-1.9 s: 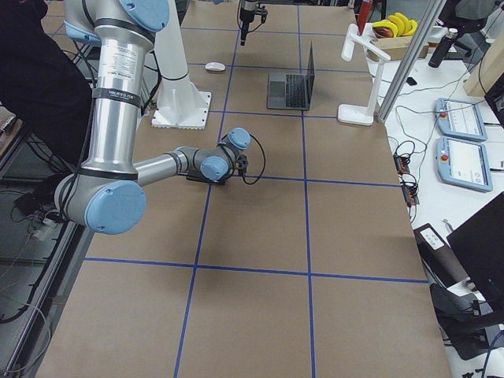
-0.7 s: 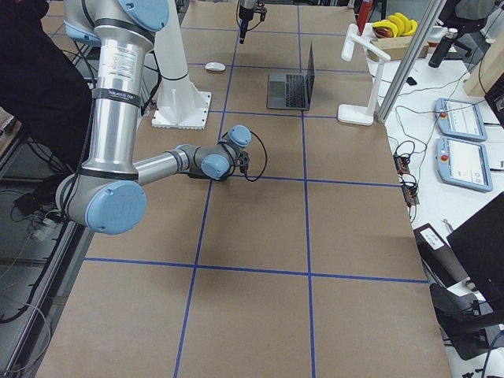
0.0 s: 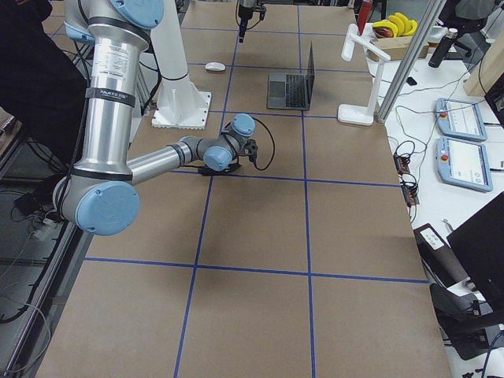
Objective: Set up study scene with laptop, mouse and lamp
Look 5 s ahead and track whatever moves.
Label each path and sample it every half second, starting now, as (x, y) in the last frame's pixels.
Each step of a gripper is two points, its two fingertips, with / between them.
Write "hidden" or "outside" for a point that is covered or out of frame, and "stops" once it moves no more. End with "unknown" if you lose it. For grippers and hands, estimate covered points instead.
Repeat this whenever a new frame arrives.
black mouse pad: (218, 165) (234, 152) (250, 138) (265, 124) (278, 112) (284, 105) (291, 95) (294, 92) (290, 120) (287, 134) (287, 134)
robot's left gripper: (241, 35)/(239, 43) (240, 34)/(238, 42) (235, 37)/(236, 45) (229, 41)/(230, 50) (224, 44)/(225, 53) (222, 49)/(222, 58) (221, 52)/(221, 61) (219, 53)/(218, 62) (218, 53)/(217, 62) (216, 55)/(214, 64) (215, 59)/(214, 68)
robot's right gripper: (220, 167)/(220, 168) (230, 153)/(230, 154) (247, 136)/(247, 137) (264, 114)/(264, 115) (279, 102)/(279, 103) (287, 93)/(287, 93) (294, 84)/(294, 84) (295, 82)/(295, 83) (294, 81)/(297, 86) (293, 74)/(301, 87) (294, 78)/(303, 90)

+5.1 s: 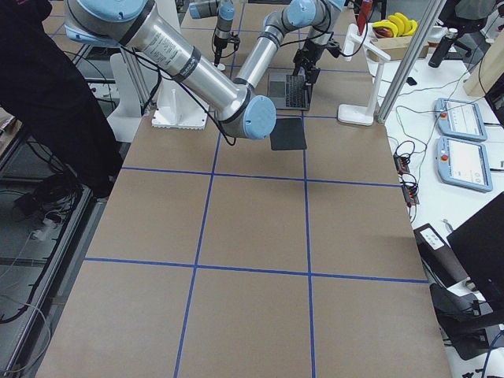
white computer mouse: (215, 67) (215, 67) (215, 67) (215, 67) (215, 67) (215, 67) (215, 67) (215, 67) (219, 64) (223, 62) (228, 63)
robot's left gripper: (214, 59)/(213, 67) (213, 58)/(211, 67) (213, 59)/(211, 68) (213, 60)/(210, 68) (213, 61)/(210, 68) (213, 62)/(210, 69) (213, 63)/(211, 69) (213, 63)/(211, 69) (214, 62)/(211, 68) (219, 59)/(218, 65) (226, 59)/(225, 64)

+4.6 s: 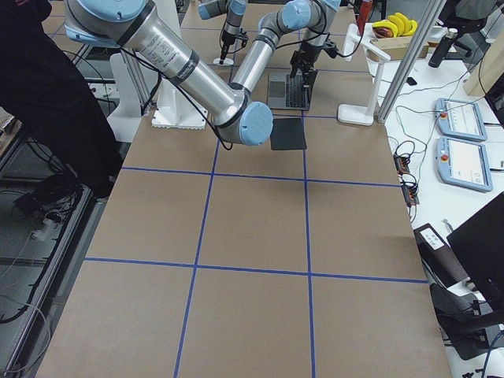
white computer mouse: (224, 61) (229, 63) (235, 64) (245, 68) (260, 78) (267, 87) (273, 97) (279, 105) (285, 112) (288, 117) (289, 122)
robot's left gripper: (220, 59)/(219, 64) (228, 59)/(226, 64) (235, 61)/(234, 66) (244, 67)/(244, 72) (256, 75)/(256, 80) (263, 84)/(263, 90) (269, 94)/(269, 100) (275, 104)/(276, 111) (281, 111)/(282, 118) (284, 113)/(285, 120) (285, 114)/(286, 122)
robot's right gripper: (292, 79)/(302, 92) (289, 81)/(299, 94) (288, 84)/(297, 97) (289, 87)/(299, 100) (290, 87)/(299, 100) (291, 87)/(300, 101) (293, 90)/(302, 104) stops

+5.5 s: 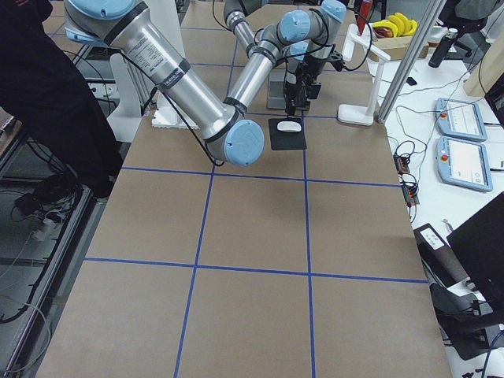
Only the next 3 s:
robot's left gripper: (285, 110)/(286, 118) (275, 76)/(274, 86) (280, 44)/(277, 54) (290, 19)/(286, 28) outside/(299, 7) outside/(298, 1) outside/(289, 2)
robot's right gripper: (295, 92)/(304, 106) (294, 100)/(303, 114) (305, 133)/(313, 149) (309, 178)/(315, 198) (303, 212)/(308, 238) (295, 221)/(299, 247) (290, 225)/(292, 252)

